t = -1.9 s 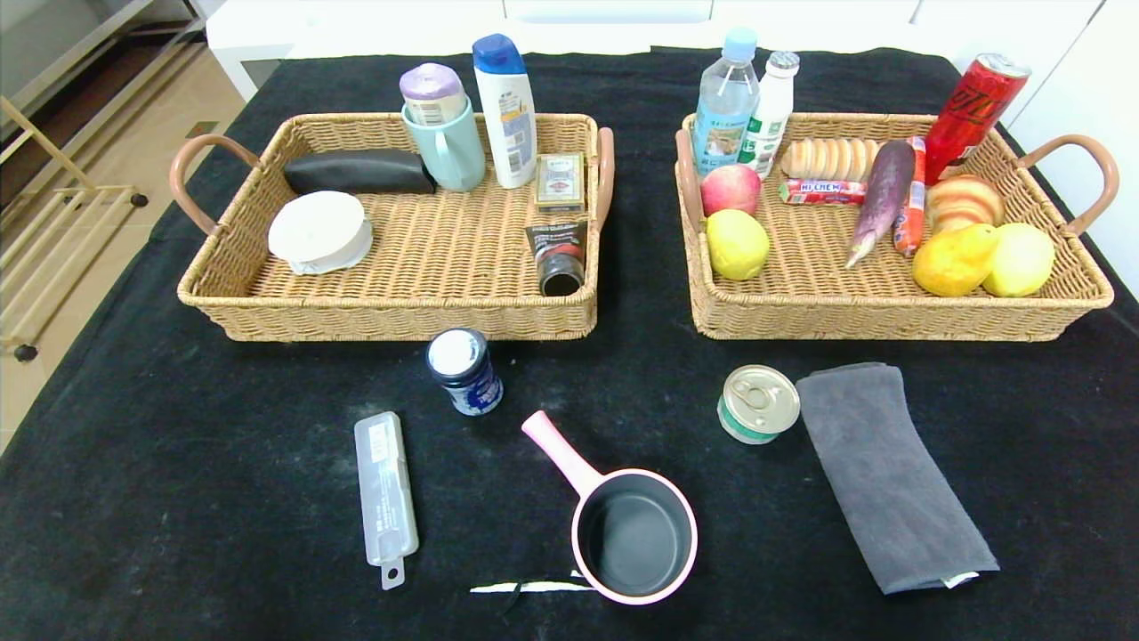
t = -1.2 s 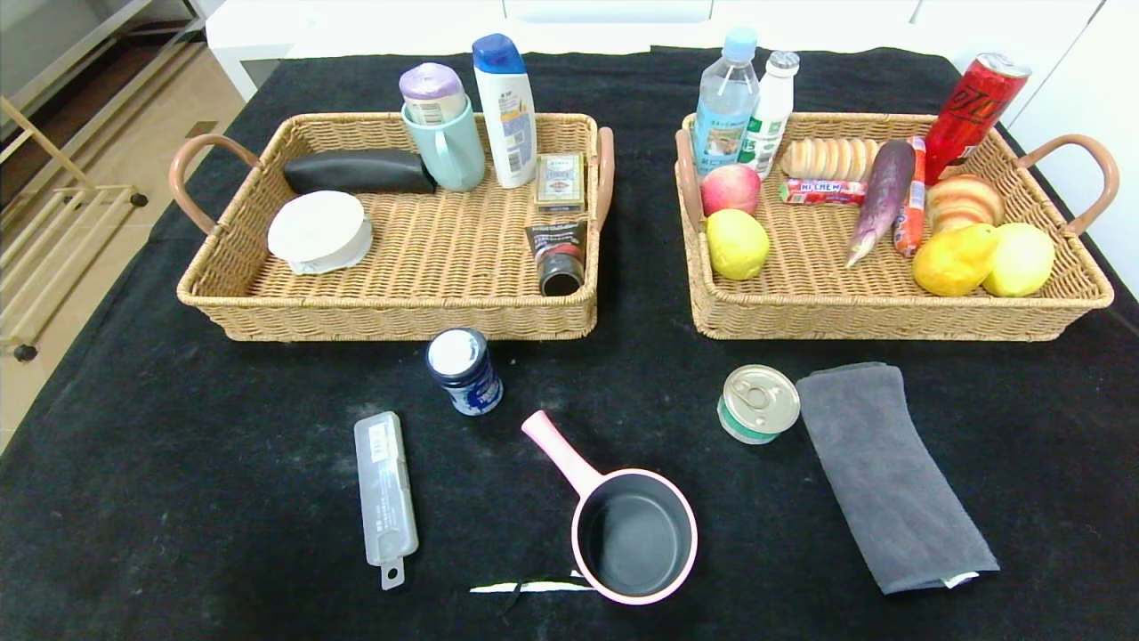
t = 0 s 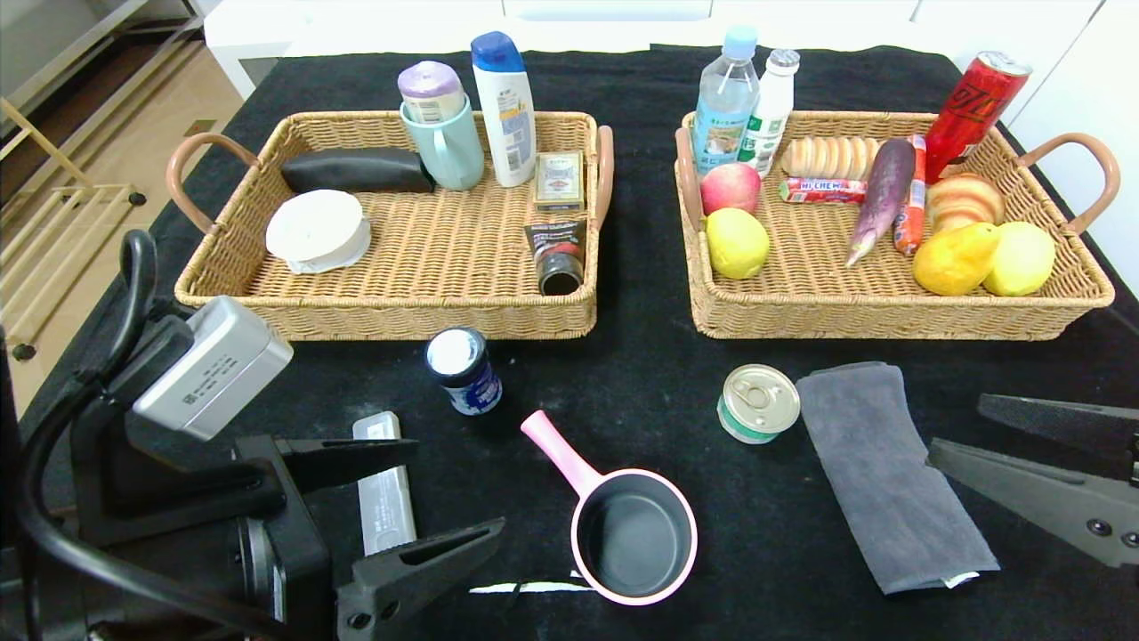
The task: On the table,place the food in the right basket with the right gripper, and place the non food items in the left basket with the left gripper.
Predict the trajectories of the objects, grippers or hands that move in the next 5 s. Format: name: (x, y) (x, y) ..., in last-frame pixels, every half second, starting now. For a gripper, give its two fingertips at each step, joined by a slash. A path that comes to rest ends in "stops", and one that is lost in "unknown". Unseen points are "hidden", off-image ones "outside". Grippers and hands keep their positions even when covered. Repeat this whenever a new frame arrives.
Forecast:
robot's left gripper: (414, 454)/(492, 536) (405, 444)/(485, 523) (401, 440)/(481, 518) (402, 446)/(483, 526) (394, 438)/(477, 518) (385, 435)/(469, 516) stops
robot's right gripper: (943, 448)/(990, 403) (936, 445)/(990, 403) (901, 428)/(972, 394) (816, 355)/(928, 341) (732, 383)/(842, 376) (719, 383)/(825, 380) (716, 382)/(820, 383) (701, 383)/(804, 385) (698, 391)/(799, 393) (697, 395)/(796, 396) (695, 401)/(793, 401)

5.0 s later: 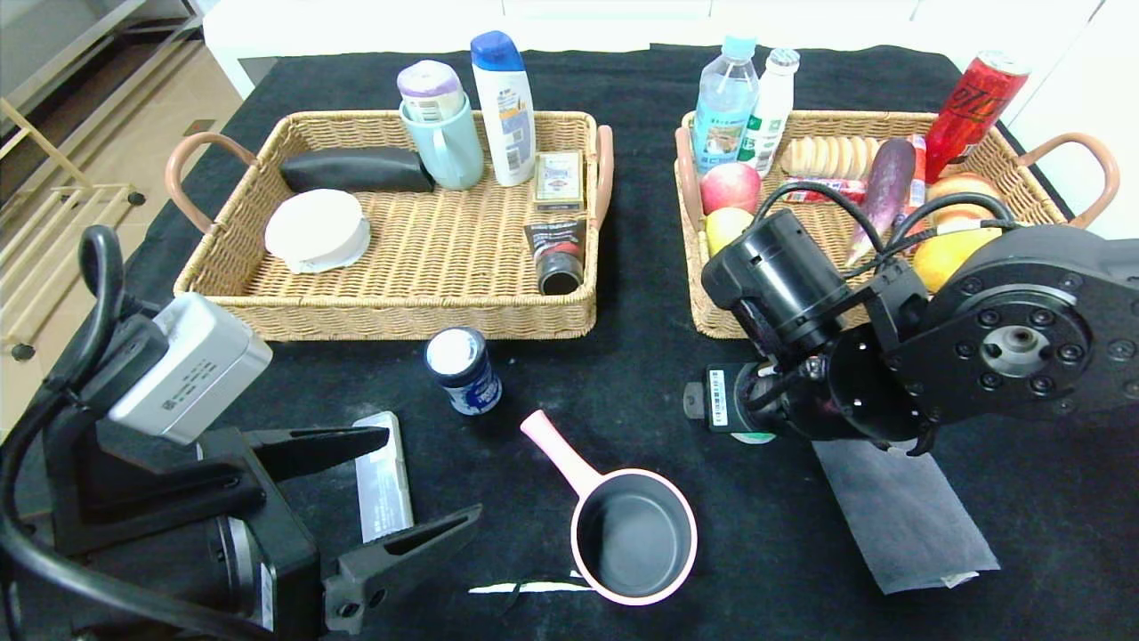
small green tin can: (758, 404) (750, 403) (755, 401) (763, 395) (802, 339) (820, 255) (820, 233) (811, 244) (801, 267) stops
robot's right gripper: (695, 401)/(793, 401) (709, 405)/(778, 405) (710, 407)/(778, 407) (719, 399)/(788, 400) (757, 351)/(832, 348) (782, 252)/(855, 255) (796, 204)/(864, 211) (782, 207)/(860, 215) (772, 210)/(861, 218) (752, 258)/(856, 258) (734, 328)/(846, 314)

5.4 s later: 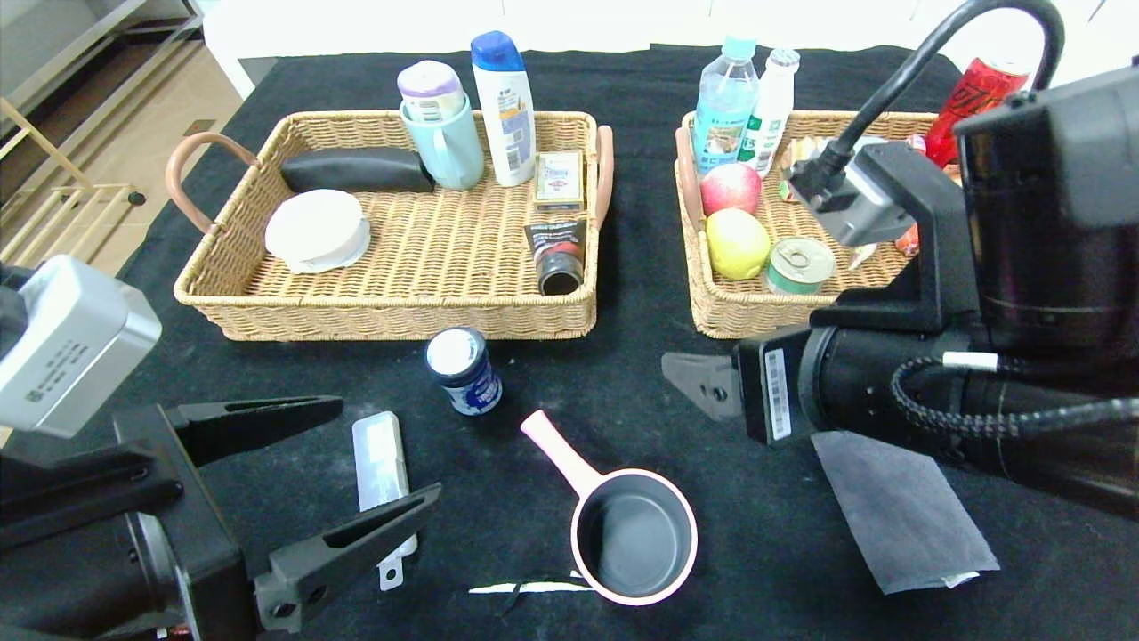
gray folded towel: (890, 477) (890, 477) (890, 477) (890, 477) (890, 477) (890, 477) (890, 476) (892, 473) (871, 446) (776, 396) (695, 373)
robot's left gripper: (339, 409)/(429, 498) (345, 429)/(433, 519) (355, 436)/(441, 528) (360, 441)/(447, 532) (360, 441)/(448, 534) (362, 442)/(449, 535) (363, 445)/(450, 539) (366, 448)/(452, 544) (365, 447)/(452, 546) (358, 441)/(445, 541) (349, 434)/(437, 535)
robot's right gripper: (673, 361)/(785, 333) (788, 382)/(886, 336) (875, 394)/(970, 367) (858, 428)/(949, 401) (835, 453)/(922, 424) (841, 458)/(904, 435) (864, 451)/(879, 446) (865, 453)/(880, 448) (860, 425)/(875, 418) (759, 362)/(774, 353) (647, 355)/(662, 345)

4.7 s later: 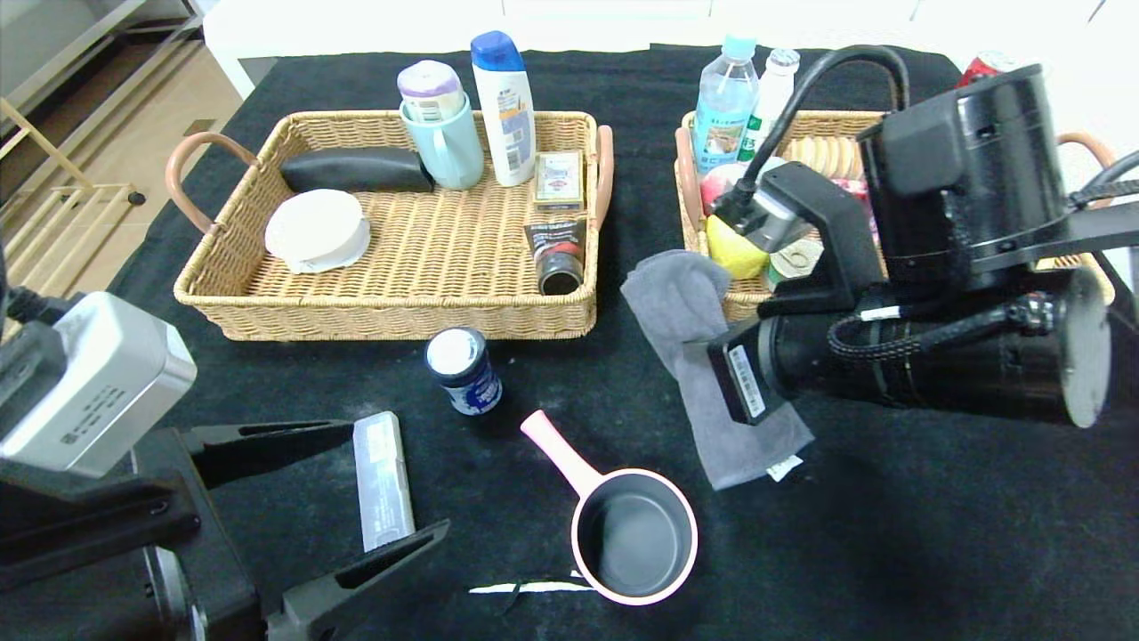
gray folded towel: (712, 369) (679, 377) (647, 385) (634, 395) (626, 402) stops
robot's left gripper: (349, 434)/(437, 535) (348, 434)/(436, 536) (348, 435)/(435, 538) (351, 438)/(438, 541) (350, 436)/(437, 539) (350, 435)/(441, 530) (340, 415)/(437, 481) (294, 443)/(406, 458) (292, 470)/(405, 472) (315, 479)/(424, 478) (322, 484)/(429, 484)
robot's right gripper: (696, 348)/(711, 339) (628, 360)/(643, 351) (611, 378)/(647, 354) (597, 384)/(663, 341) (638, 389)/(717, 338) (710, 382)/(792, 328) (742, 393)/(822, 337) (765, 382)/(845, 333) (763, 384)/(843, 333) stops

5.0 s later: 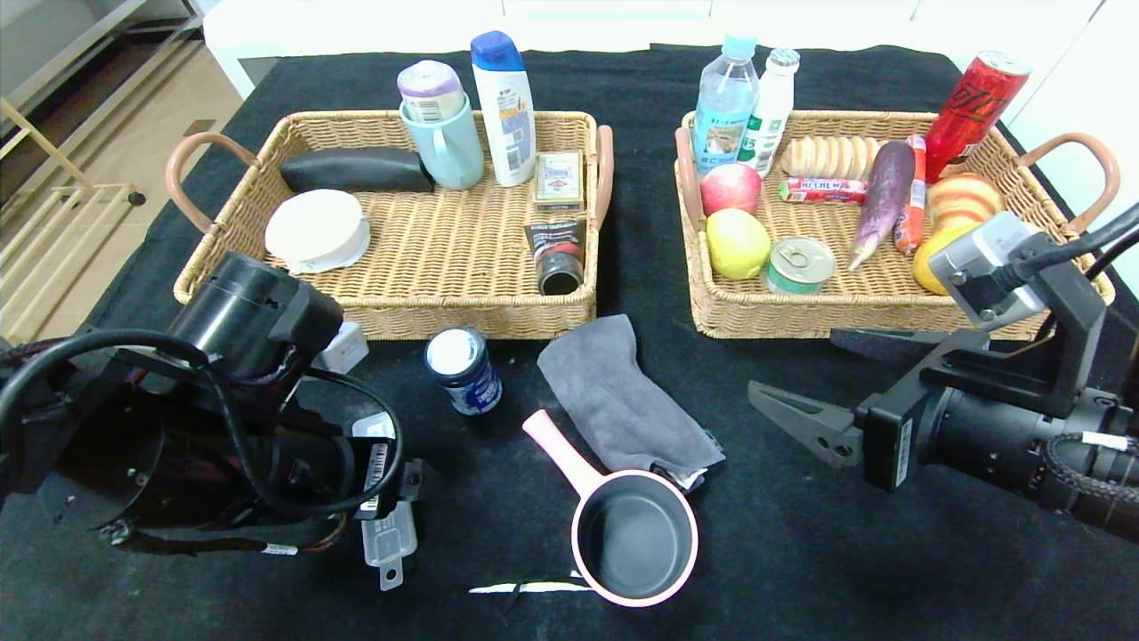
clear plastic case: (386, 495) (386, 495) (383, 497) (380, 500) (366, 478) (323, 389) (301, 283) (321, 179) (373, 192) (404, 228) (404, 228)
robot's left gripper: (322, 484)/(429, 484) (323, 491)/(430, 492) (351, 494)/(401, 494) (357, 498)/(396, 499) (357, 501)/(396, 503) (321, 448)/(363, 451) (255, 273)/(300, 271) (305, 181)/(344, 177) (348, 192)/(383, 189) (330, 195)/(401, 190) (317, 211)/(407, 205)
robot's right gripper: (760, 390)/(840, 337) (754, 400)/(833, 345) (753, 405)/(831, 349) (750, 415)/(829, 356) (751, 416)/(829, 357) (752, 415)/(830, 356) (761, 407)/(841, 347) (767, 402)/(848, 344) (776, 394)/(858, 337) stops

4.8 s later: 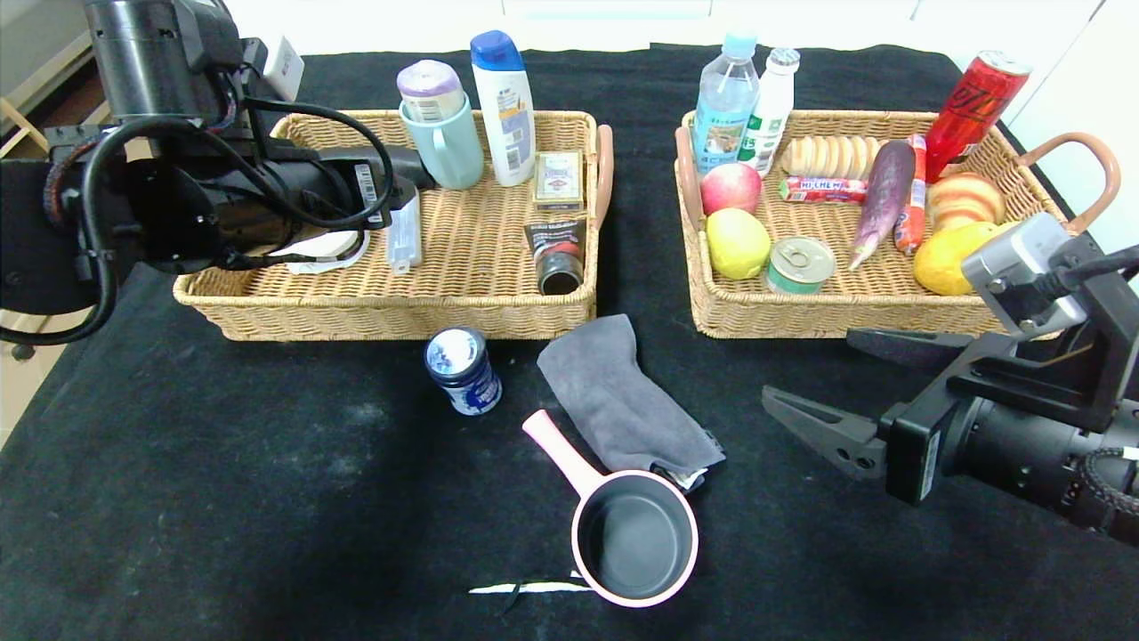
small blue jar with white lid: (464, 372) (464, 372) (464, 372) (464, 372) (464, 372) (465, 372) (468, 372) (468, 372) (457, 362) (441, 320) (505, 292)
robot's left gripper: (322, 195)/(405, 189) (312, 251)/(412, 251) (345, 316)/(451, 330) (382, 346)/(484, 366) (409, 345)/(508, 361) (421, 351)/(517, 368) (446, 355)/(495, 364) (449, 358)/(495, 366) (443, 360)/(489, 368) (403, 302)/(455, 311) (461, 260)/(516, 270)
robot's right gripper: (774, 396)/(856, 339) (774, 399)/(856, 341) (770, 405)/(851, 346) (770, 405)/(852, 346) (772, 404)/(853, 345) (772, 403)/(854, 345) (772, 403)/(854, 345) (772, 404)/(853, 347) (775, 401)/(857, 343) (792, 382)/(876, 326) (817, 349)/(909, 300)

